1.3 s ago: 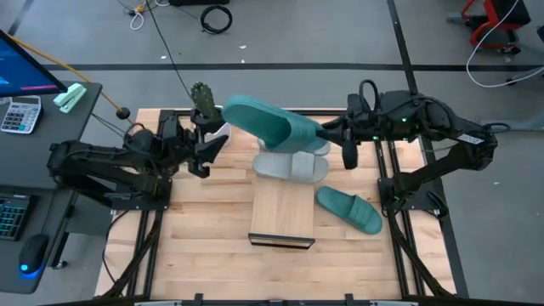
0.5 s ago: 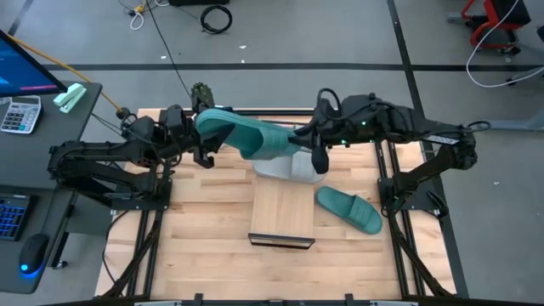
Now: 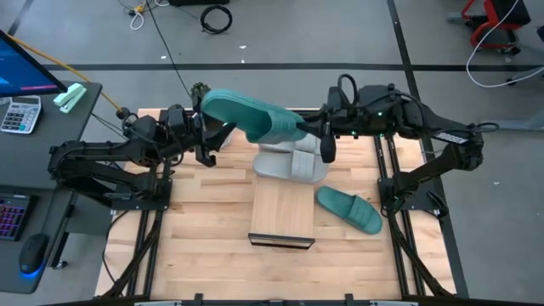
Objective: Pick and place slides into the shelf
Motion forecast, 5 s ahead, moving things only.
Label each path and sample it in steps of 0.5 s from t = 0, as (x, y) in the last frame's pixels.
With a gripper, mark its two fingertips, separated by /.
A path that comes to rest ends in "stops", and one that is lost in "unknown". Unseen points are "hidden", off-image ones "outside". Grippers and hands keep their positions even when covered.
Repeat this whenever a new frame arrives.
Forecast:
teal slide sandal: (255, 116) (255, 119) (256, 121) (256, 123) (250, 133) (244, 142) (240, 152) (244, 163) (250, 166) (248, 172) (249, 179)
robot's left gripper: (233, 108)/(236, 123) (228, 104)/(231, 119) (227, 108)/(228, 114) (223, 105)/(224, 112) (212, 105)/(212, 112) (216, 104)/(216, 111) (236, 127)/(233, 132) (249, 138)/(245, 142) (259, 146)/(254, 151) (258, 160)/(254, 165) (260, 174)/(255, 178)
robot's right gripper: (296, 125)/(297, 122) (298, 128)/(298, 125) (298, 128)/(299, 125) (298, 133)/(299, 126) (321, 131)/(323, 120) (335, 137)/(336, 128) (344, 156)/(345, 148) (352, 168)/(353, 159) stops

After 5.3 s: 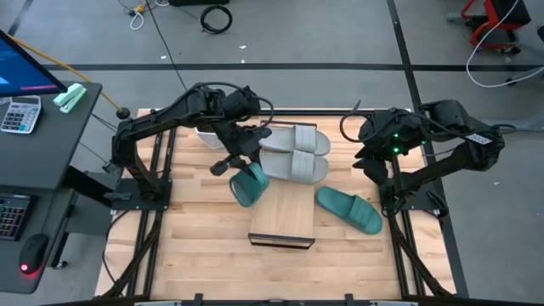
teal slide sandal: (250, 184) (251, 185) (252, 185) (252, 185) (253, 184) (255, 184) (260, 184) (265, 184) (268, 184) (269, 186) (272, 188)
robot's left gripper: (262, 175)/(257, 179) (263, 176)/(258, 180) (265, 179)/(260, 183) (265, 179)/(260, 183) (268, 177)/(263, 182) (272, 175)/(267, 180) (279, 174)/(274, 179) (292, 174)/(288, 179) (293, 175)/(288, 180) (295, 172)/(289, 179) (303, 178)/(296, 186)
robot's right gripper: (353, 167)/(355, 159) (352, 167)/(355, 159) (353, 167)/(355, 159) (352, 166)/(355, 158) (329, 157)/(332, 150) (319, 171)/(322, 161) (332, 159)/(334, 149) stops

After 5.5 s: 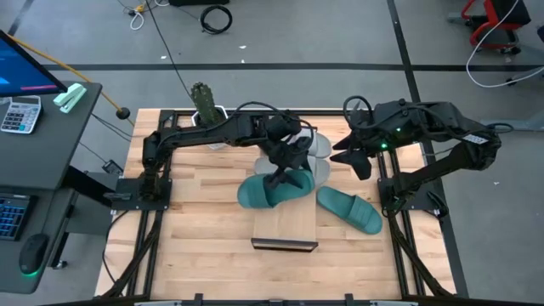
teal slide sandal: (275, 189) (282, 194) (284, 199) (285, 200) (285, 200) (285, 200) (285, 201) (285, 202) (282, 202) (277, 200) (274, 196)
robot's left gripper: (311, 175)/(301, 188) (318, 172)/(307, 188) (317, 170)/(307, 186) (291, 153)/(284, 171) (254, 159)/(251, 177) (235, 169)/(234, 187) (219, 152)/(223, 171) (217, 148)/(221, 167) stops
robot's right gripper: (330, 159)/(332, 149) (330, 160)/(333, 150) (340, 166)/(342, 155) (339, 185)/(340, 173) (325, 190)/(324, 179) (320, 193)/(317, 182) (315, 195)/(314, 188) (317, 196)/(316, 193) (315, 199)/(316, 196) (310, 199)/(311, 197) (304, 194)/(305, 192)

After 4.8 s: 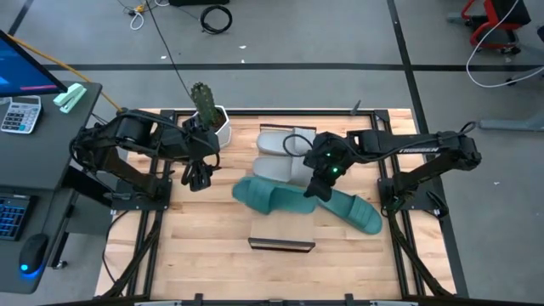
robot's right gripper: (304, 196)/(305, 194) (305, 195)/(305, 193) (300, 198)/(301, 196) (304, 196)/(306, 192) (304, 196)/(307, 191) (306, 196)/(309, 190) (297, 181)/(300, 174) (279, 168)/(280, 164) (276, 176)/(276, 176) (275, 179)/(275, 178) (273, 169)/(274, 167)

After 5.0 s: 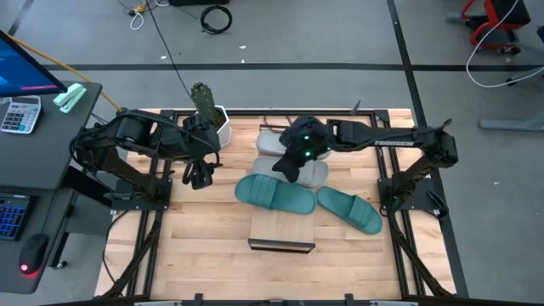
robot's left gripper: (219, 145)/(222, 164) (219, 144)/(222, 164) (220, 152)/(221, 173) (220, 168)/(225, 184) (226, 176)/(232, 183) (232, 183)/(237, 189) (239, 185)/(245, 190) (245, 187)/(248, 189) (246, 192)/(248, 193) stops
robot's right gripper: (273, 169)/(274, 168) (280, 183)/(284, 179) (274, 184)/(280, 182) (276, 193)/(281, 190) (298, 194)/(303, 190) (301, 193)/(306, 189) stops

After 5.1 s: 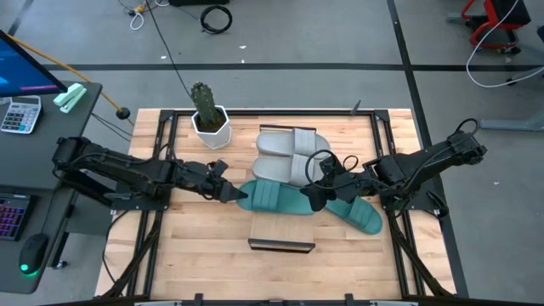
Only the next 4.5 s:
robot's left gripper: (245, 194)/(248, 196) (245, 196)/(248, 198) (242, 193)/(247, 196) (243, 185)/(248, 187) (246, 183)/(250, 185) (245, 188)/(247, 189) (243, 191)/(244, 192) (239, 192)/(245, 196) (241, 192)/(246, 195) (247, 194)/(251, 196)
robot's right gripper: (300, 191)/(305, 188) (300, 192)/(305, 188) (300, 192)/(305, 188) (300, 192)/(305, 189) (313, 193)/(318, 190) (315, 189)/(319, 186) stops

